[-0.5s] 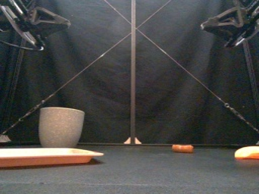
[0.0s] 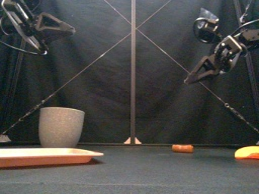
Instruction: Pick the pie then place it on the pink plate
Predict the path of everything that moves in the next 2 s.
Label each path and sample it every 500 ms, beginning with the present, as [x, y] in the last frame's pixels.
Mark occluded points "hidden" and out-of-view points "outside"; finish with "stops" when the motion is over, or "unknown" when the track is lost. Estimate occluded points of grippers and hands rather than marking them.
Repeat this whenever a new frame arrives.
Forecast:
robot's left gripper: [71, 30] [72, 32] [73, 35] [74, 38] [73, 41]
robot's right gripper: [194, 71] [181, 76] [194, 109] [190, 136] [184, 144]

